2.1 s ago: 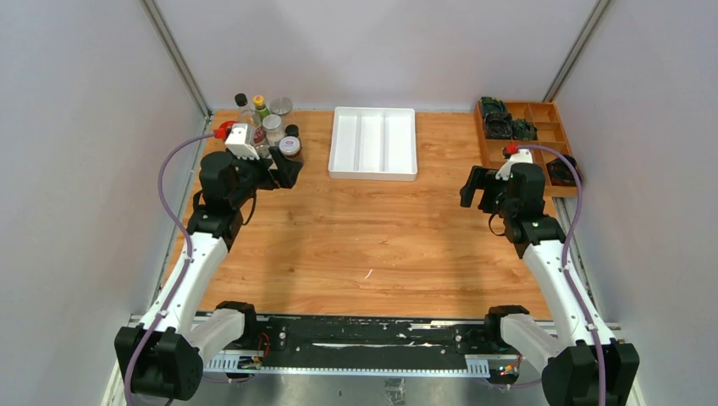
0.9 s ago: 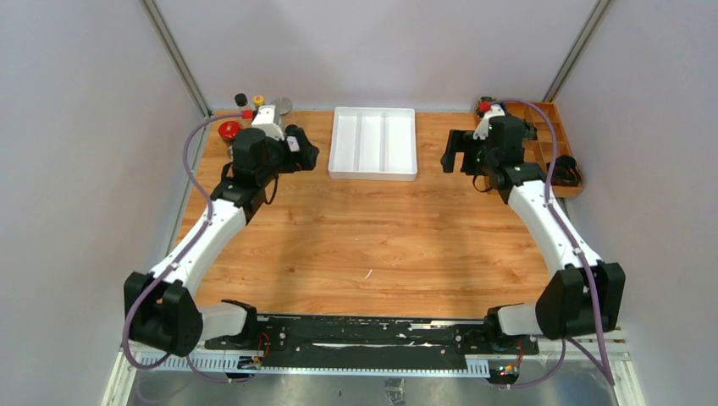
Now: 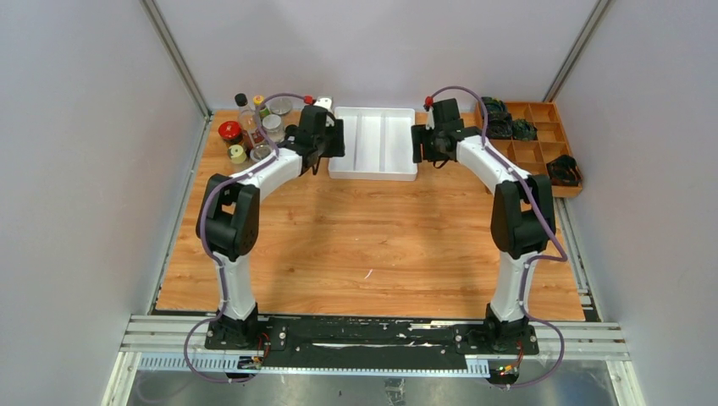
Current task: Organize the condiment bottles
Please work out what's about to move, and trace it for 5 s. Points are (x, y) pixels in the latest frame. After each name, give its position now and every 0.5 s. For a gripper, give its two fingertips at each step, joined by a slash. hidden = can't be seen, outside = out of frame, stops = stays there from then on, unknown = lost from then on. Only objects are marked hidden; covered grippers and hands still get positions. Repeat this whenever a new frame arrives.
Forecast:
white divided tray: (374, 142) (374, 142) (373, 143) (372, 145) (371, 140) (371, 132) (375, 135) (376, 163) (374, 195) (374, 201) (376, 203)
robot's left gripper: (327, 146)/(344, 147) (321, 163)/(337, 163) (322, 166)/(335, 167) (331, 168)/(331, 168) (330, 167)/(330, 167) (326, 155)/(327, 155) (327, 155)/(327, 155) (321, 191)/(321, 191) (323, 219)/(323, 219) (326, 226)/(326, 226) (329, 229)/(330, 229)
robot's right gripper: (414, 159)/(435, 157) (410, 168)/(429, 167) (414, 165)/(420, 165) (415, 166)/(416, 166) (415, 167)/(416, 167) (419, 155)/(420, 155) (435, 156)/(435, 156) (432, 191)/(433, 191) (426, 220)/(427, 220) (424, 225)/(425, 225) (425, 229)/(425, 229)

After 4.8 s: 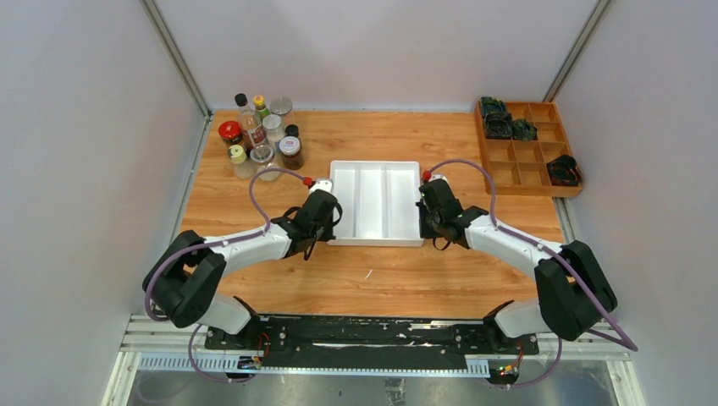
robot's left gripper: (329, 228)/(329, 228) (329, 230)/(331, 230) (319, 234)/(336, 237) (315, 234)/(336, 237) (317, 228)/(338, 231) (314, 223)/(334, 226) (324, 219)/(333, 220) (328, 214)/(337, 215) (331, 209)/(340, 210) (311, 190)/(342, 194) (270, 153)/(308, 153)
robot's right gripper: (425, 228)/(426, 228) (425, 228)/(426, 228) (428, 228)/(436, 227) (427, 231)/(444, 228) (426, 231)/(444, 228) (426, 224)/(438, 222) (424, 217)/(425, 217) (427, 221)/(427, 221) (429, 224)/(430, 224) (421, 210)/(451, 210) (429, 175)/(467, 169)

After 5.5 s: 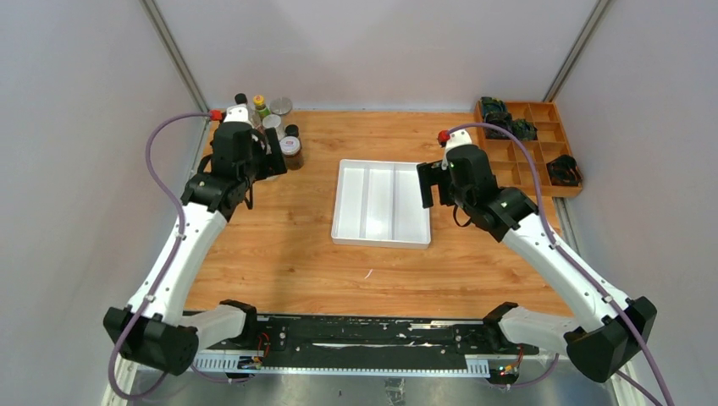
clear glass jar with pale contents: hidden (266, 164) (266, 164) (266, 164) (266, 164) (266, 164) (266, 164) (266, 164) (272, 168) (280, 172) (291, 196)
robot's left gripper: (248, 165)/(282, 158) (258, 167)/(279, 162) (250, 158)/(276, 152) (252, 151)/(277, 146) (249, 153)/(274, 148) (249, 154)/(275, 148) (250, 162)/(278, 156) (254, 158)/(275, 153) (256, 170)/(278, 164) (263, 164)/(287, 160) (276, 184)/(300, 182)
robot's right gripper: (425, 189)/(461, 180) (420, 197)/(454, 187) (419, 202)/(453, 192) (418, 207)/(452, 196) (417, 209)/(450, 198) (417, 210)/(449, 199) (415, 211)/(447, 201) stops

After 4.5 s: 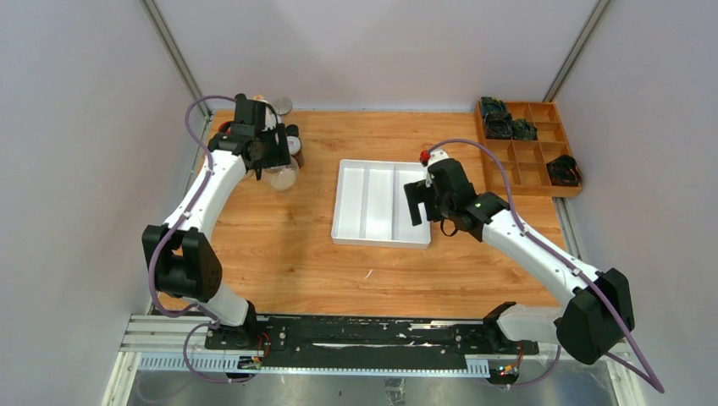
clear glass jar with pale contents: (280, 173) (292, 198) (297, 201) (300, 200) (305, 199) (311, 198) (316, 197) (320, 194) (324, 191) stops
robot's left gripper: (265, 165)/(288, 161) (277, 186)/(300, 184) (280, 194)/(302, 185) (287, 197)/(307, 185) (297, 196)/(316, 184) (301, 197)/(320, 184) (306, 199)/(325, 186) (311, 200)/(332, 187) (316, 203)/(342, 187) (295, 179)/(326, 165) (270, 201)/(303, 193)
robot's right gripper: (412, 212)/(444, 202) (413, 212)/(444, 203) (412, 213)/(442, 204) (413, 220)/(443, 211) (413, 223)/(443, 214) (413, 224)/(443, 216) (410, 226)/(441, 216) (407, 231)/(437, 221) (406, 236)/(436, 226) (381, 201)/(409, 187) (325, 190)/(347, 169)

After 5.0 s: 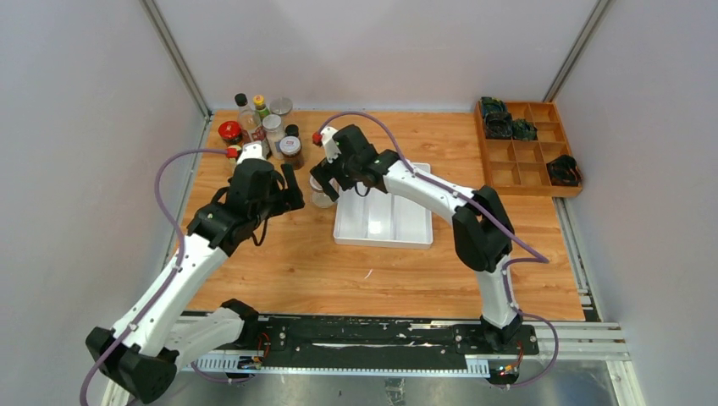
clear glass jar with pale contents: (323, 188) (323, 188) (323, 188) (322, 190) (323, 189) (328, 180) (361, 167) (406, 164) (414, 174) stops
robot's left gripper: (268, 201)/(301, 193) (264, 227)/(297, 221) (265, 229)/(298, 222) (267, 230)/(299, 223) (269, 232)/(301, 225) (269, 233)/(301, 226) stops
robot's right gripper: (324, 192)/(346, 170) (311, 179)/(332, 158) (305, 186)/(325, 165) (308, 191)/(326, 172) (311, 190)/(326, 174) (316, 178)/(332, 160) (369, 149)/(388, 134) (400, 154)/(418, 141) (407, 168)/(423, 155) stops

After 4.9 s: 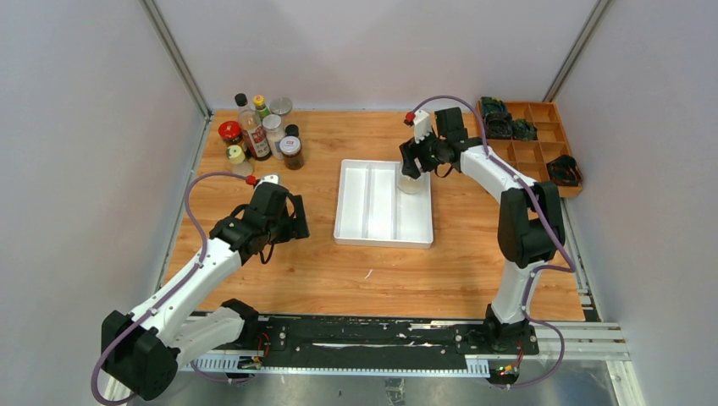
robot's left gripper: (274, 234)/(306, 228) (274, 234)/(306, 228) (274, 234)/(306, 228) (274, 234)/(306, 228) (277, 185)/(311, 182) (256, 140)/(290, 134) (238, 128)/(267, 119) (237, 112)/(263, 102) (257, 123)/(282, 117) (240, 130)/(269, 122) (242, 76)/(280, 78)
robot's right gripper: (404, 171)/(420, 159) (402, 169)/(418, 157) (400, 171)/(420, 157) (397, 173)/(418, 157) (407, 148)/(438, 133) (398, 199)/(426, 184) (401, 211)/(428, 197) (401, 221)/(427, 205) (397, 228)/(421, 214) (374, 230)/(395, 213) (366, 243)/(387, 224)

